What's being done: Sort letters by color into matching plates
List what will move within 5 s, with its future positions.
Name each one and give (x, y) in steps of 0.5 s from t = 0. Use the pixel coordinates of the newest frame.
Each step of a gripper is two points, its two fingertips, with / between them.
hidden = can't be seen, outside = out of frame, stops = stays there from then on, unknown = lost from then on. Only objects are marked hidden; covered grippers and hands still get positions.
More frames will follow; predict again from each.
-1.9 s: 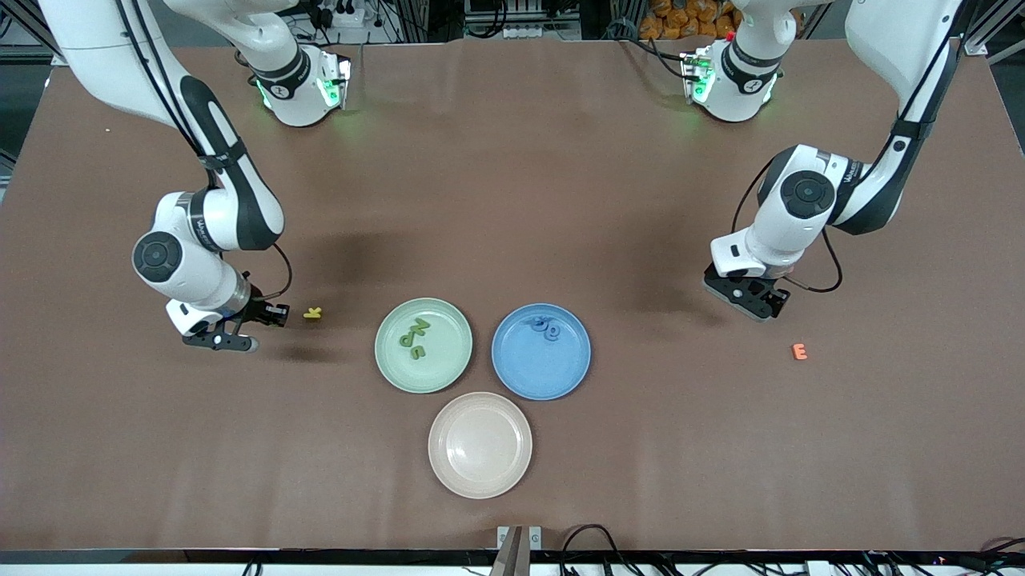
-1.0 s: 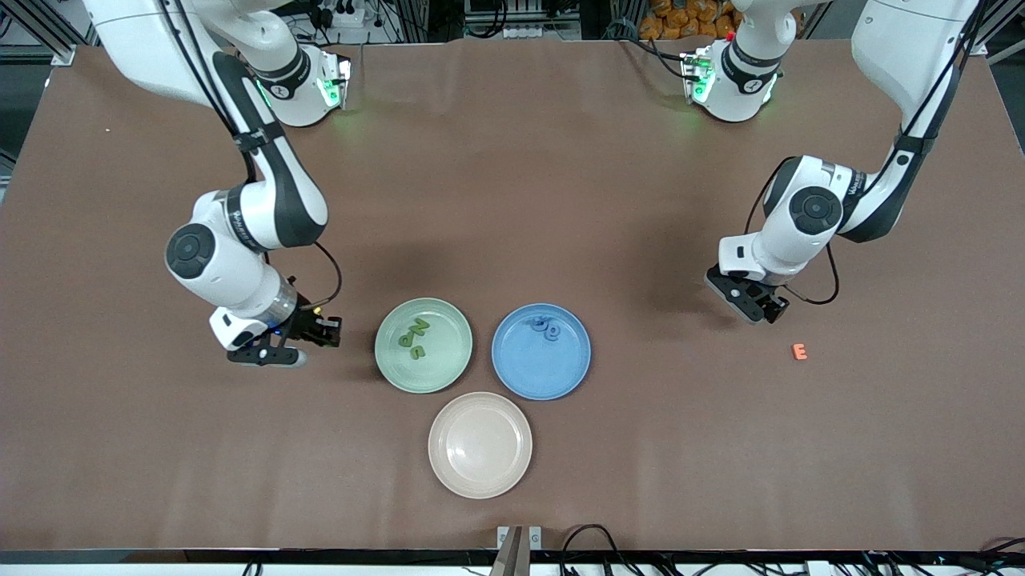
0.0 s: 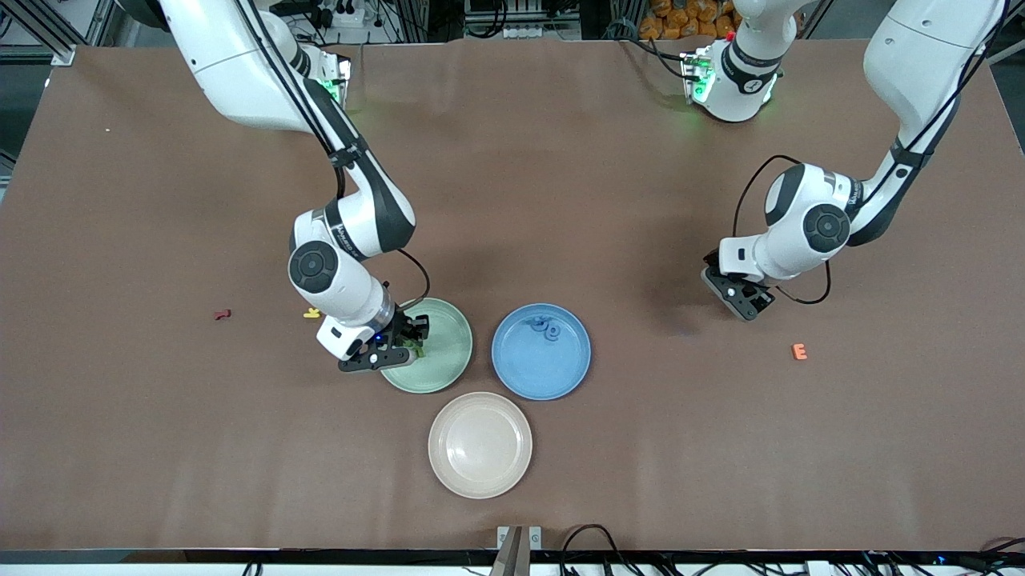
robot's left gripper: (708, 275)/(737, 305) (715, 277)/(745, 307) (724, 282)/(756, 309) (724, 280)/(755, 307) (725, 284)/(751, 305) (731, 292)/(741, 299) (732, 296)/(742, 303) (717, 312)/(729, 318) (673, 321)/(686, 325) (624, 324)/(637, 326) (576, 321)/(590, 322)
robot's right gripper: (402, 345)/(420, 341) (344, 358)/(388, 350) (246, 359)/(295, 352) (164, 339)/(218, 335) (81, 275)/(143, 271) (66, 228)/(131, 232) (89, 228)/(152, 235) (90, 231)/(153, 239) (82, 227)/(146, 235) stops

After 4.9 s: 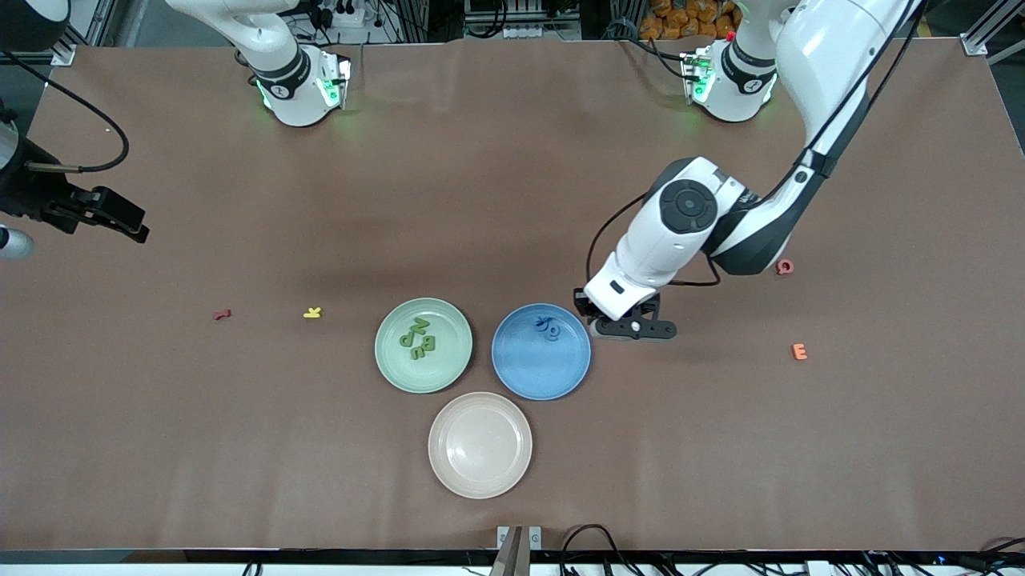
robot's left gripper: (590, 321)/(604, 322) (557, 327)/(584, 328) (584, 349)/(632, 347) (628, 342)/(680, 341) (684, 334)/(738, 334) (726, 301)/(780, 300) (767, 254)/(823, 255) (791, 234)/(848, 233) (847, 236)/(908, 231) (857, 209)/(924, 210) (860, 206)/(928, 208)

